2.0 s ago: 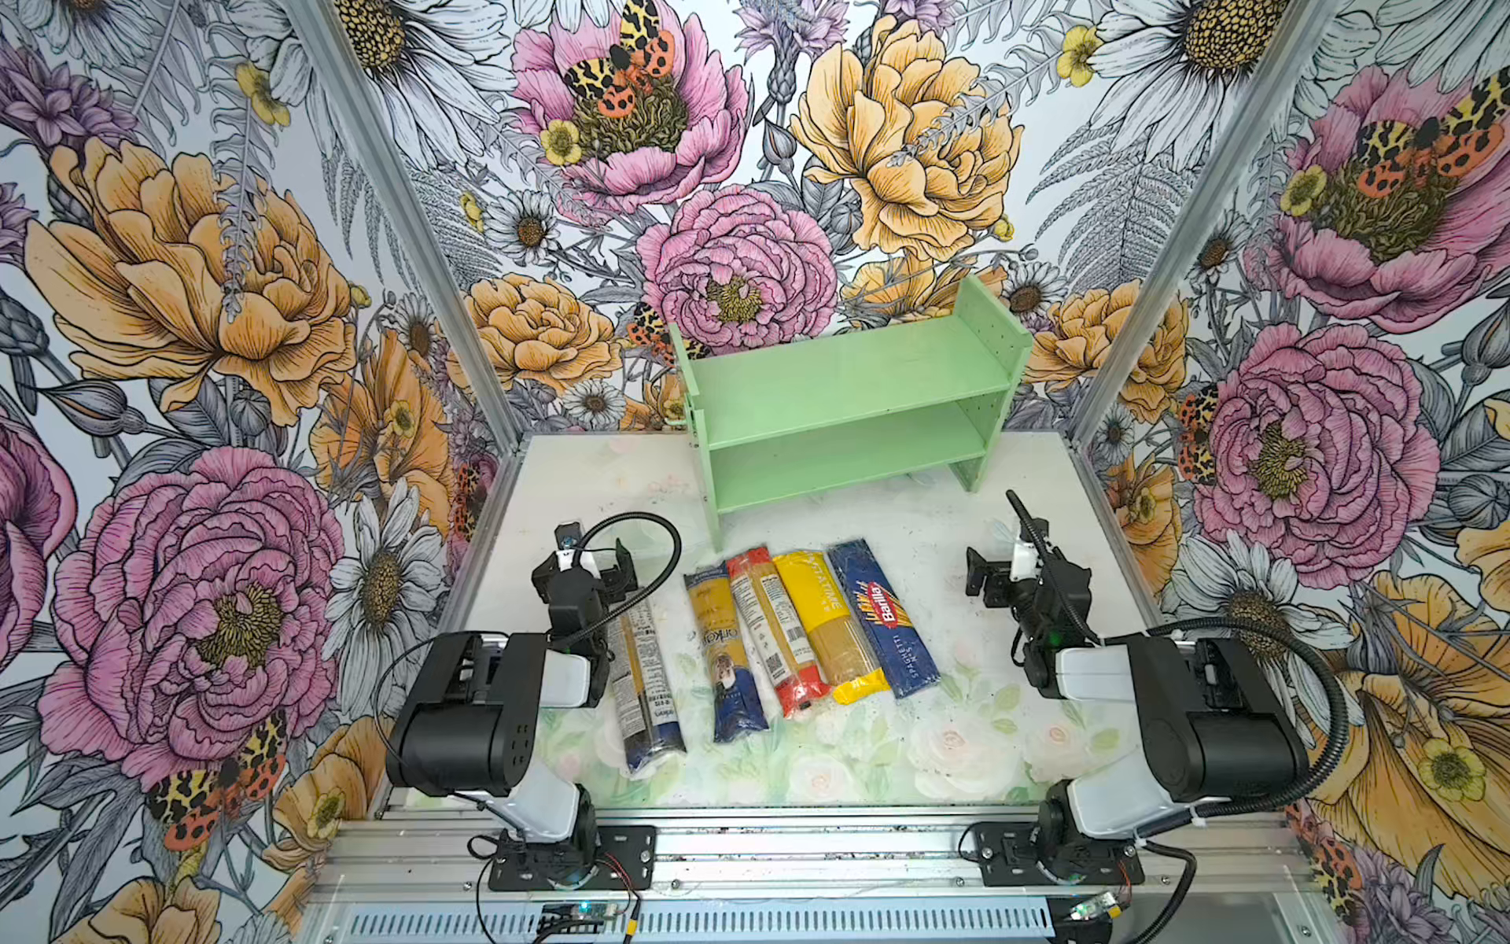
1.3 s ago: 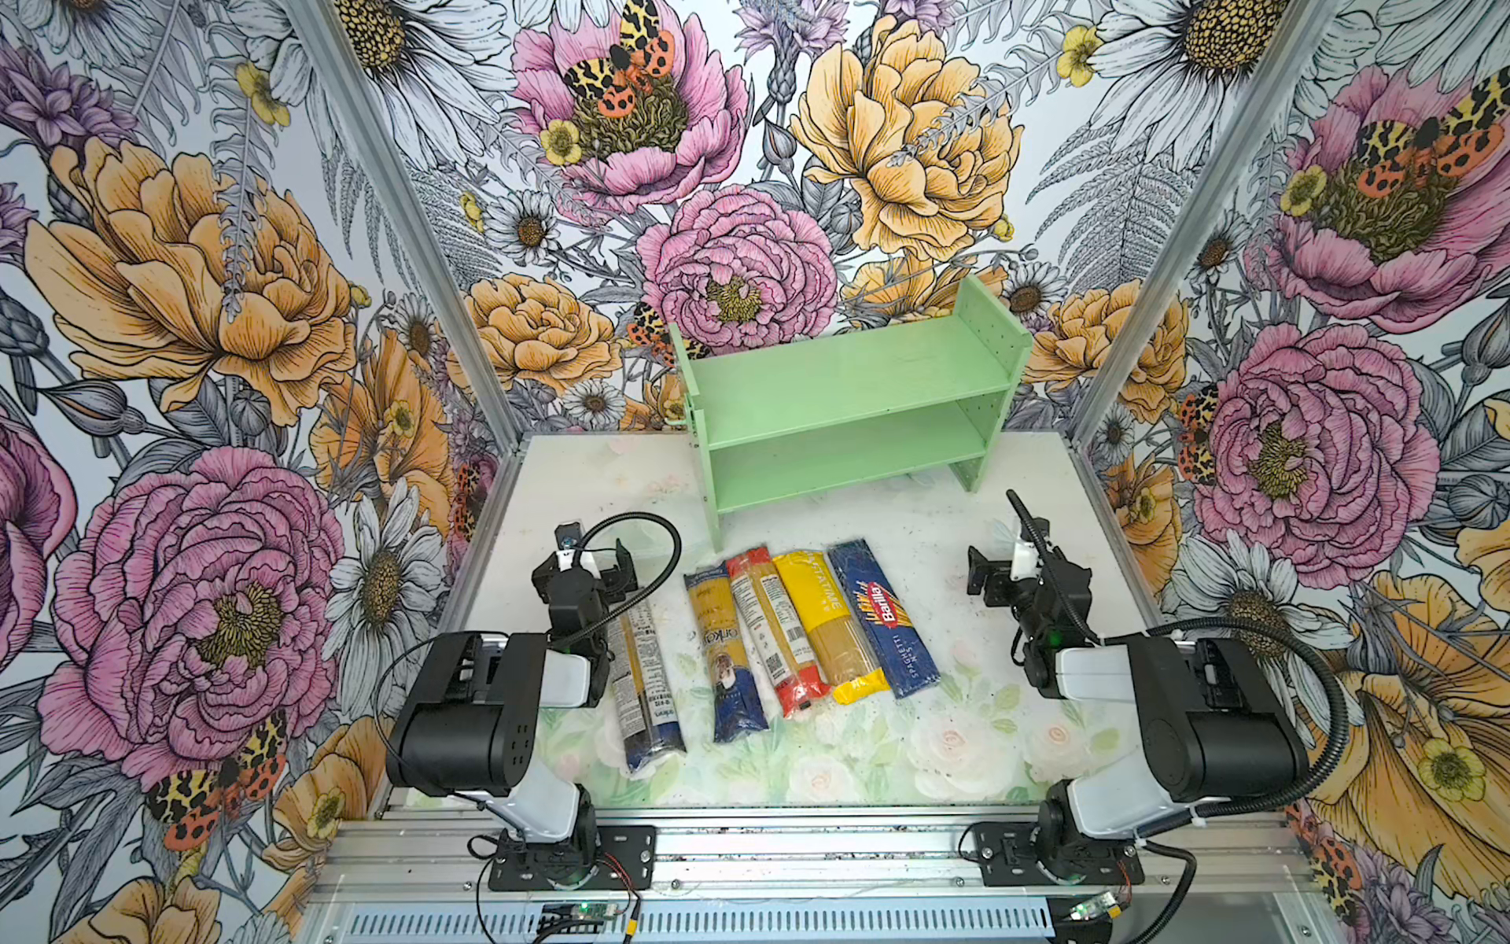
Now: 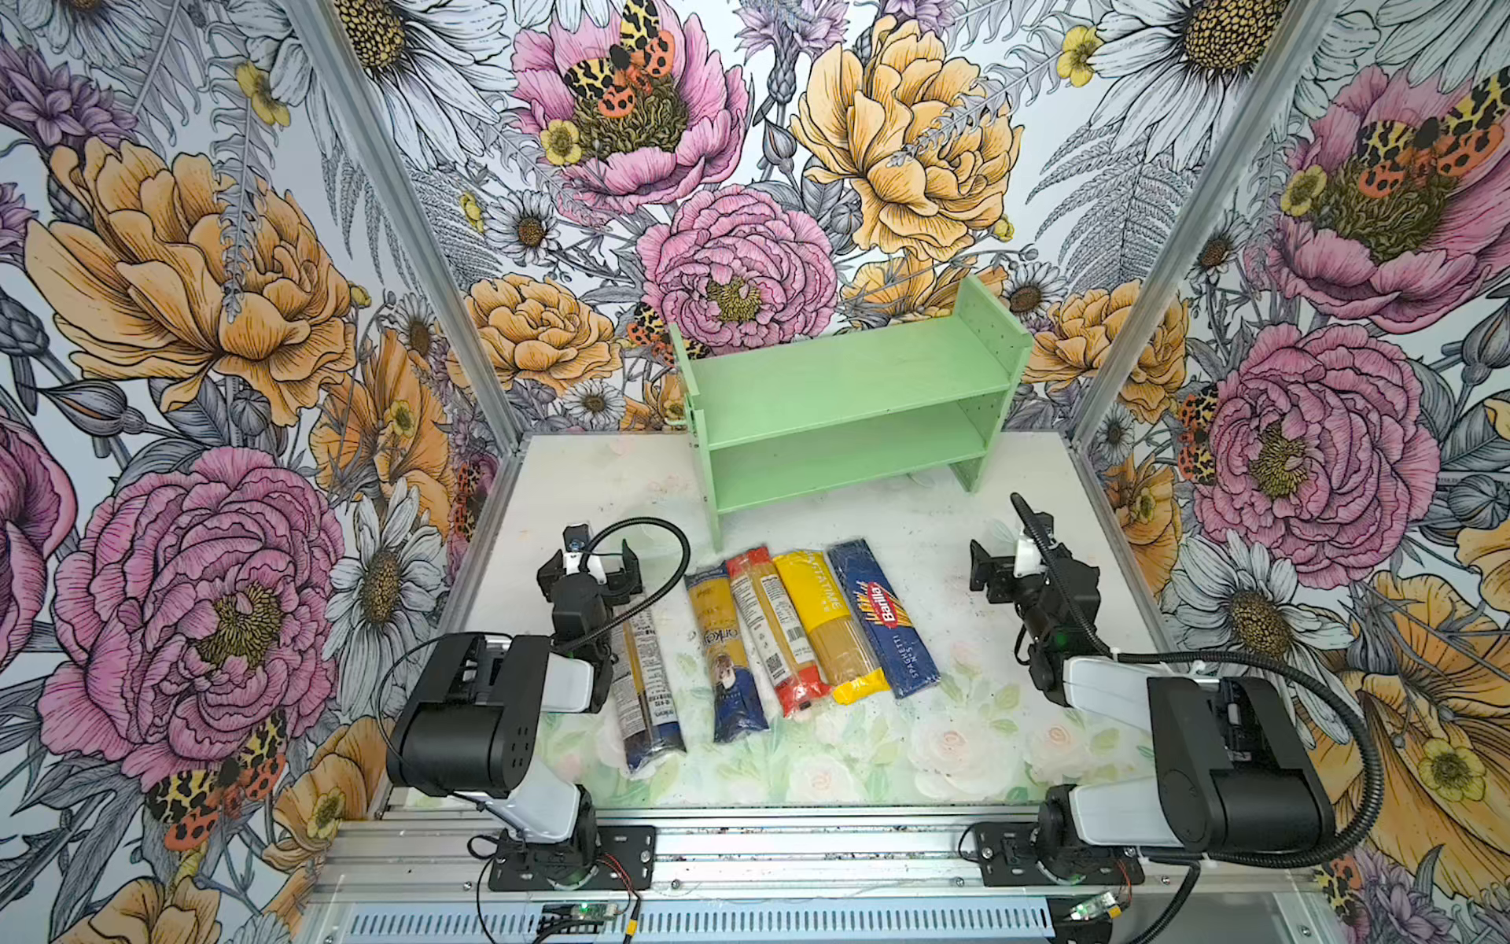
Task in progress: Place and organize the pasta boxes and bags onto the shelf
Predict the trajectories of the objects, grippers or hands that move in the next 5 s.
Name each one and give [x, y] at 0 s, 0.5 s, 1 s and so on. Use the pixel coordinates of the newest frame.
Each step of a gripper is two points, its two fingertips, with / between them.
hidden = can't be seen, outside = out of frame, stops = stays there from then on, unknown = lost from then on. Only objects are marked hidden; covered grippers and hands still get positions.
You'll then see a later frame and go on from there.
robot's left gripper: [565, 552]/[626, 544] [577, 526]/[640, 523] [597, 534]/[660, 526] [605, 582]/[665, 563] [630, 621]/[687, 597] [638, 652]/[695, 623] [620, 678]/[675, 641] [605, 693]/[661, 655] [606, 698]/[663, 660] [606, 709]/[666, 677] [617, 709]/[678, 684]
robot's right gripper: [974, 544]/[1031, 541] [968, 520]/[1025, 515] [936, 535]/[988, 527] [901, 551]/[949, 541] [880, 552]/[926, 539] [868, 563]/[913, 549] [860, 567]/[904, 553] [854, 576]/[898, 561] stops

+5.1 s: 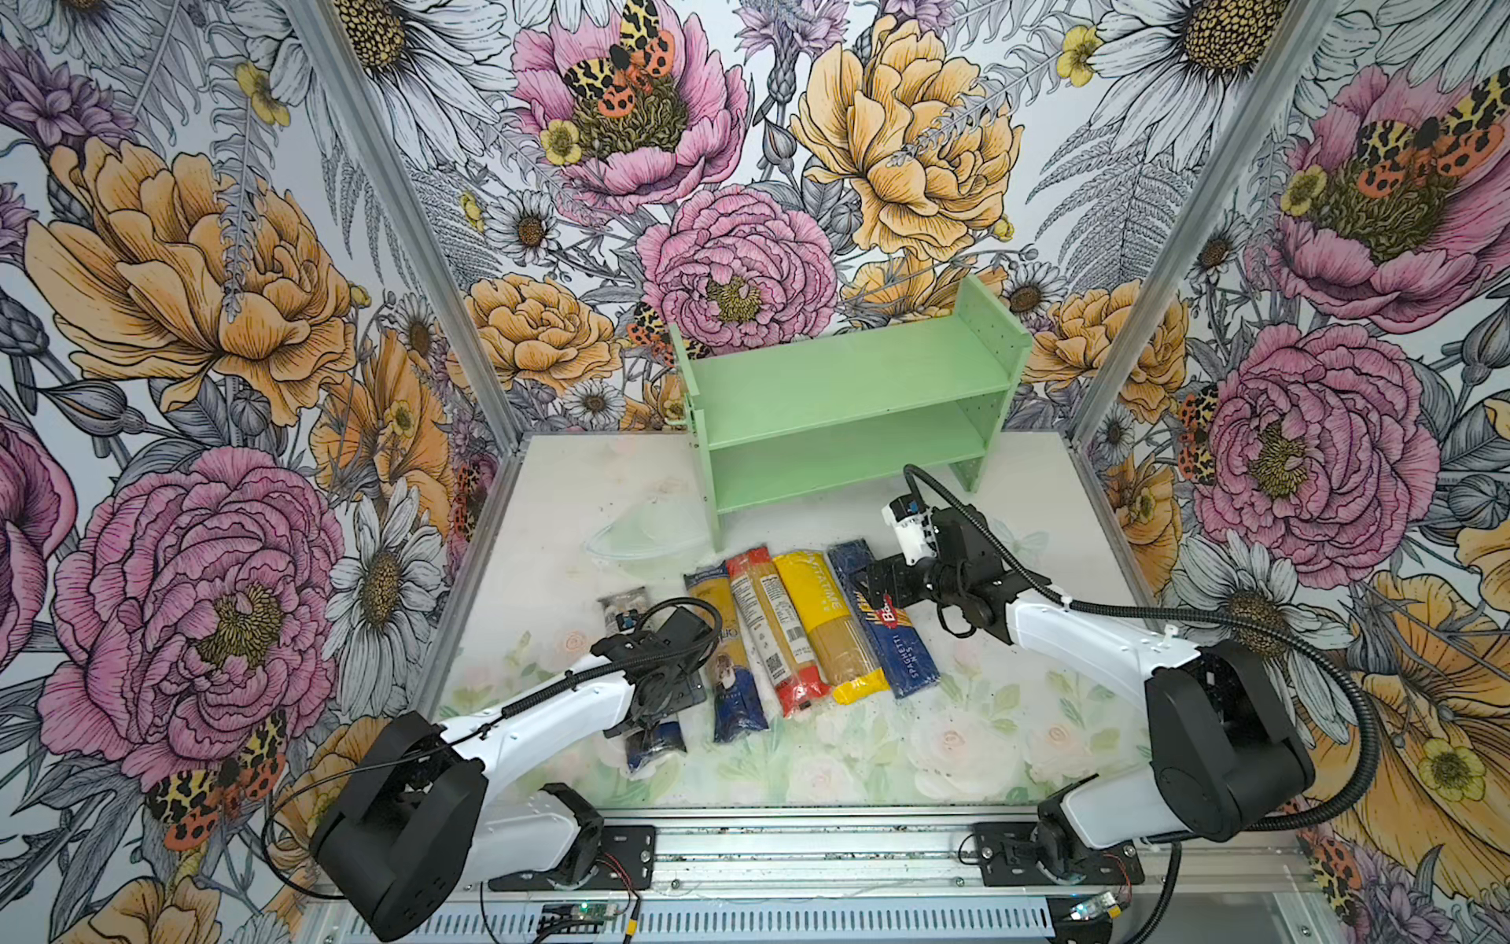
clear and navy spaghetti bag: [639, 680] [642, 677] [642, 677] [639, 675] [639, 674] [637, 669] [635, 663] [637, 632] [621, 570] [635, 502] [658, 436]
robot's left gripper: [621, 711]/[683, 688] [629, 720]/[691, 698] [624, 734]/[679, 706] [639, 725]/[667, 710] [640, 721]/[667, 707] [639, 711]/[662, 696] [639, 700]/[661, 685] [640, 670]/[661, 655] [623, 614]/[647, 601] [610, 558]/[636, 548] [634, 482]/[661, 475]

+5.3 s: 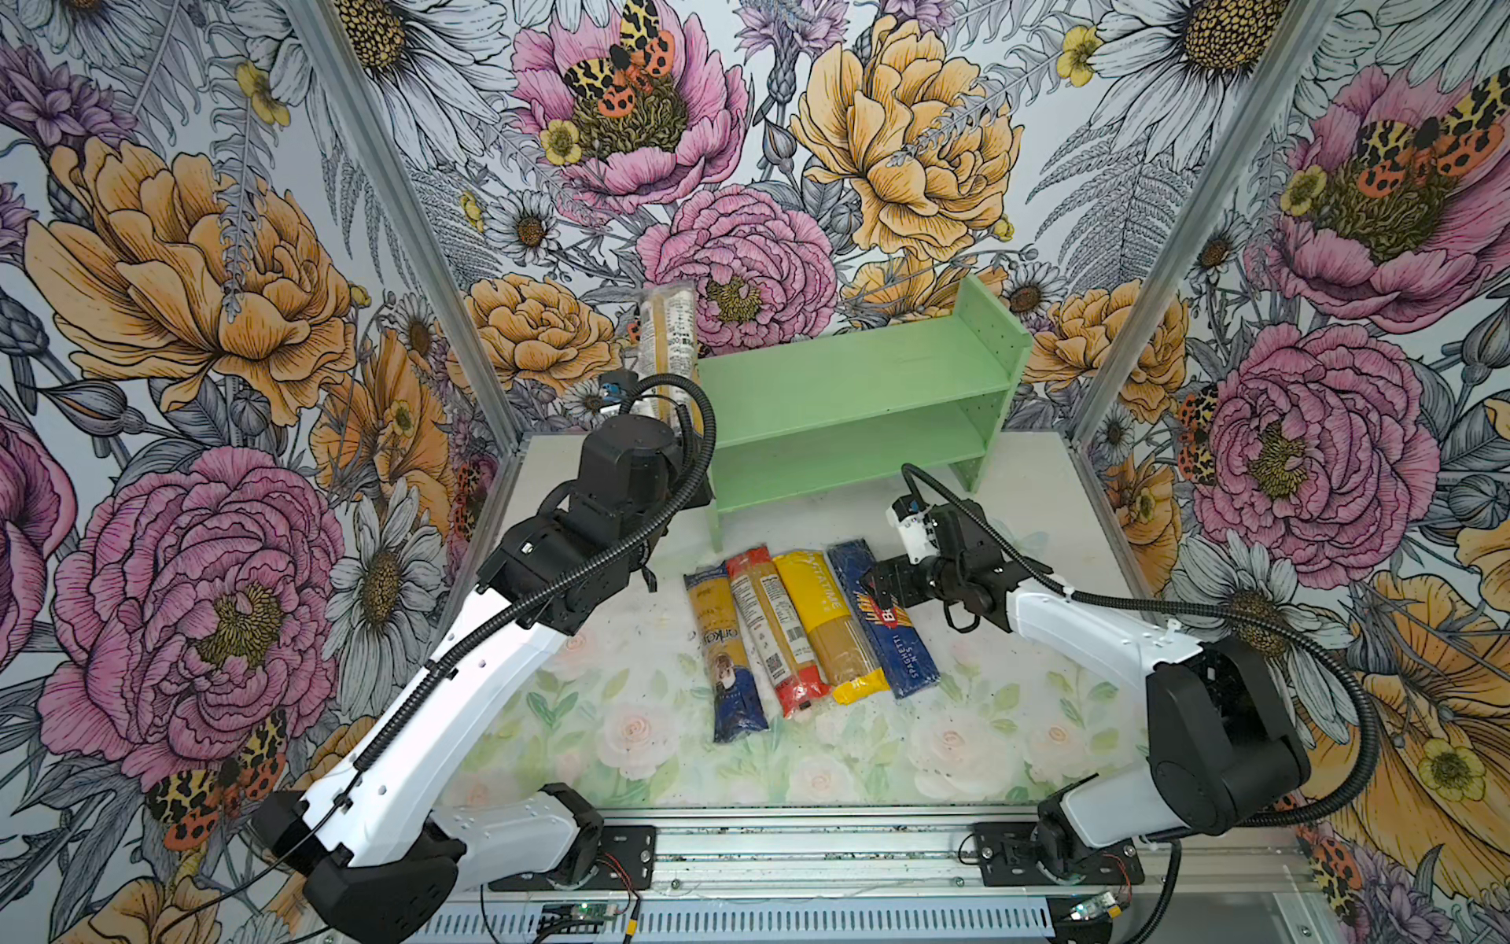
clear and navy spaghetti bag: [672, 396] [731, 357] [771, 332] [771, 328] [759, 346] [741, 359] [741, 363] [741, 372] stops
robot's left gripper: [666, 446]/[693, 441] [722, 402]/[749, 398] [762, 372]/[788, 367] [761, 365]/[786, 359] [751, 381]/[775, 376] [734, 391]/[756, 385] [733, 396]/[755, 390] [734, 396]/[756, 389] [728, 398]/[758, 387] [717, 391]/[756, 375] [715, 386]/[777, 368]

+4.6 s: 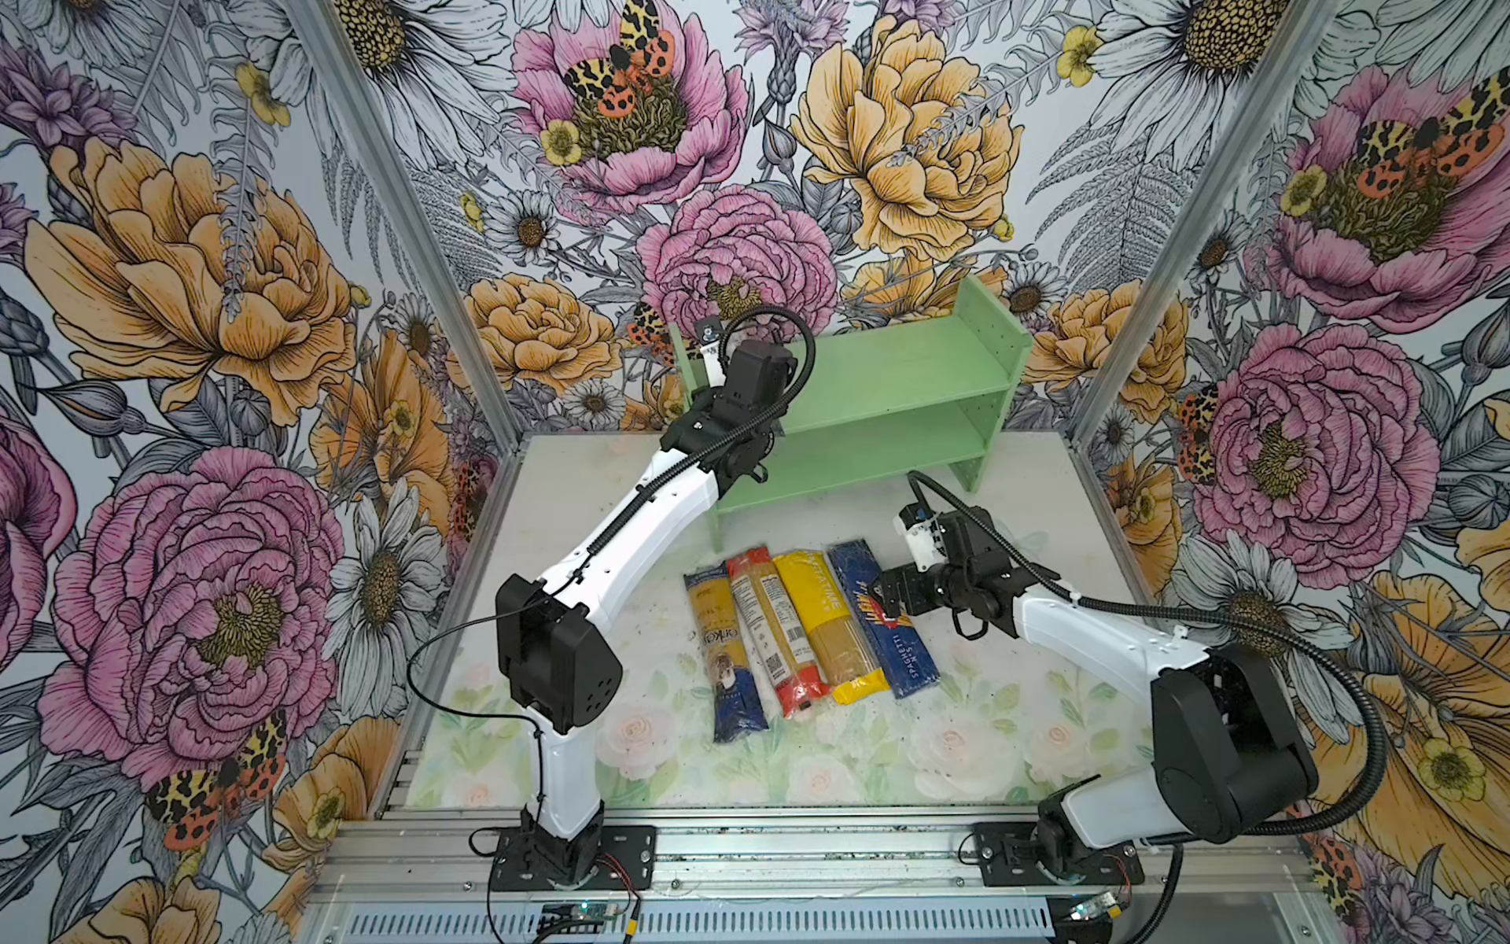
robot's left gripper: [715, 389]/[757, 372] [715, 383]/[781, 365] [698, 384]/[768, 364] [671, 430]/[741, 410] [648, 472]/[716, 450] [644, 509]/[709, 486] [648, 539]/[711, 515] [651, 576]/[712, 552] [678, 598]/[738, 579] [693, 634]/[753, 617] [696, 662]/[756, 643]

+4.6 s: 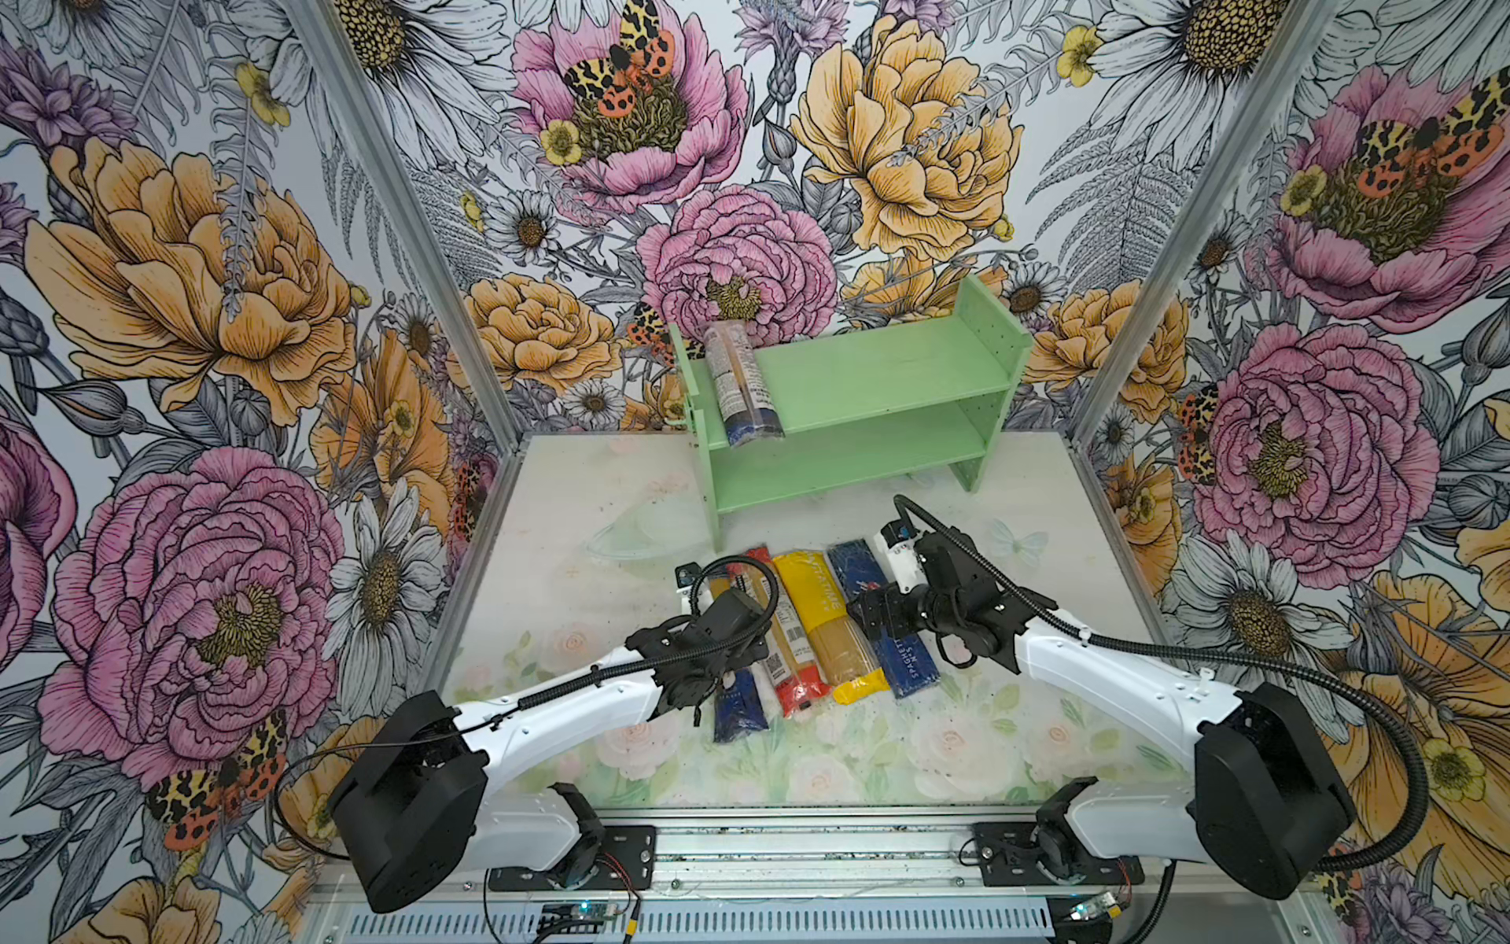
blue and yellow spaghetti bag: [724, 654] [724, 654] [724, 654] [724, 654] [724, 654] [724, 653] [724, 651] [724, 651] [719, 650] [716, 639] [714, 620]
robot's left gripper: [691, 643]/[752, 625] [697, 665]/[757, 646] [701, 685]/[760, 667] [702, 691]/[757, 673] [709, 692]/[753, 678] [715, 691]/[747, 680] [720, 687]/[744, 679] [722, 685]/[743, 679] [717, 685]/[737, 679] [709, 678]/[730, 672] [712, 655]/[733, 648]

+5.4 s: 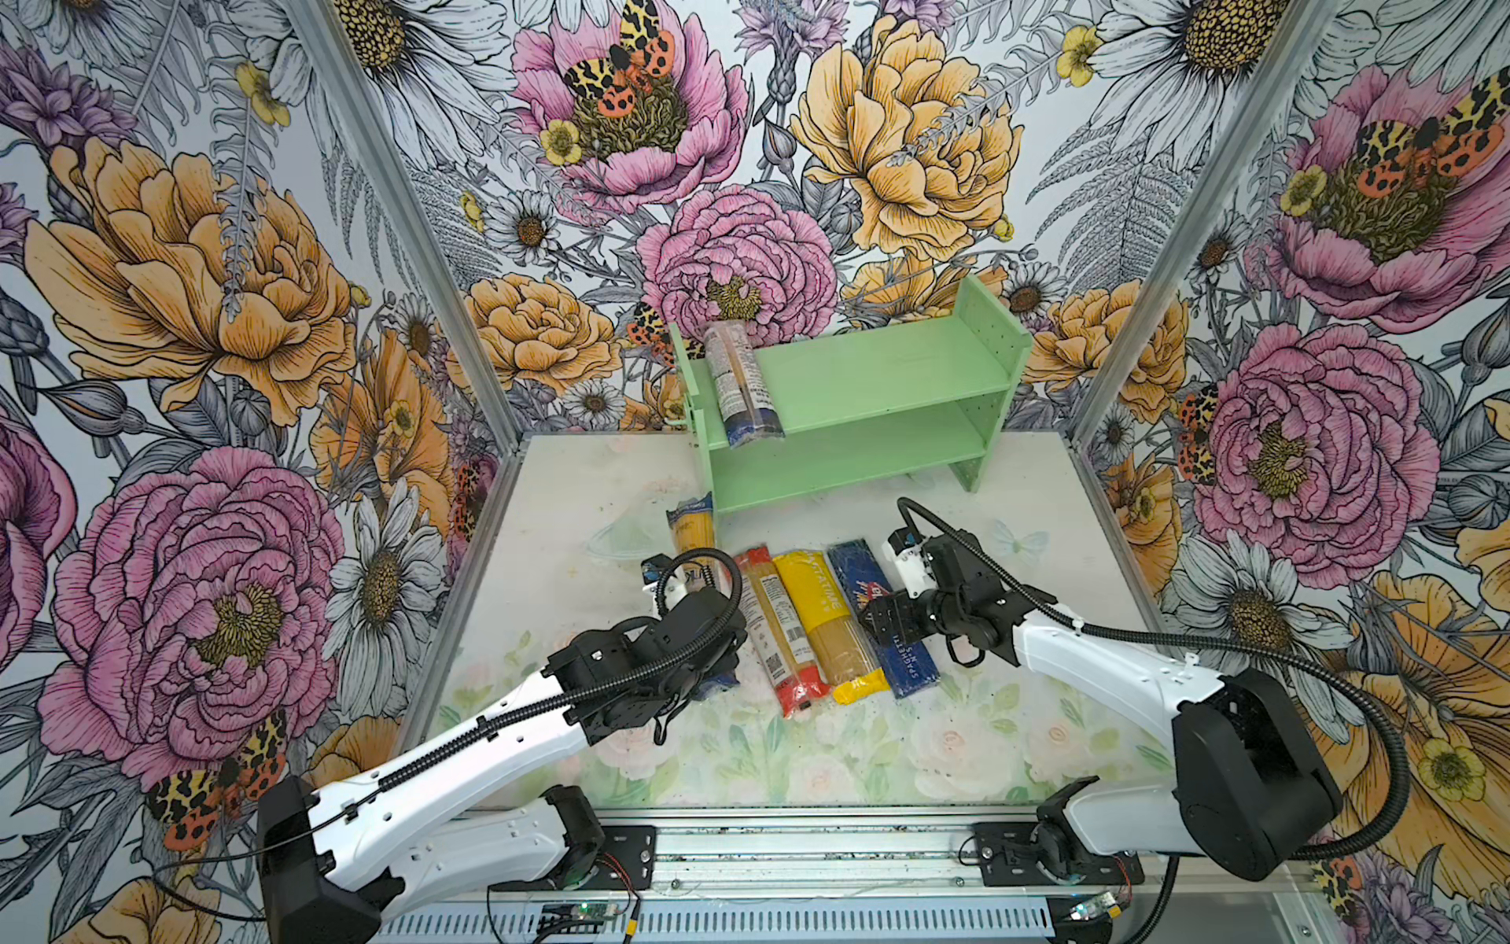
blue and yellow spaghetti bag: [703, 599] [694, 573] [682, 564] [670, 540] [668, 517] [691, 481] [713, 448] [741, 416] [773, 386] [801, 363] [816, 352]
robot's left gripper: [701, 636]/[722, 628] [691, 612]/[712, 605] [681, 608]/[702, 601] [672, 585]/[694, 578] [668, 558]/[691, 551] [688, 527]/[712, 522] [710, 493]/[734, 489] [736, 466]/[760, 461] [770, 437]/[793, 431] [798, 404]/[820, 398] [813, 393]/[834, 387]

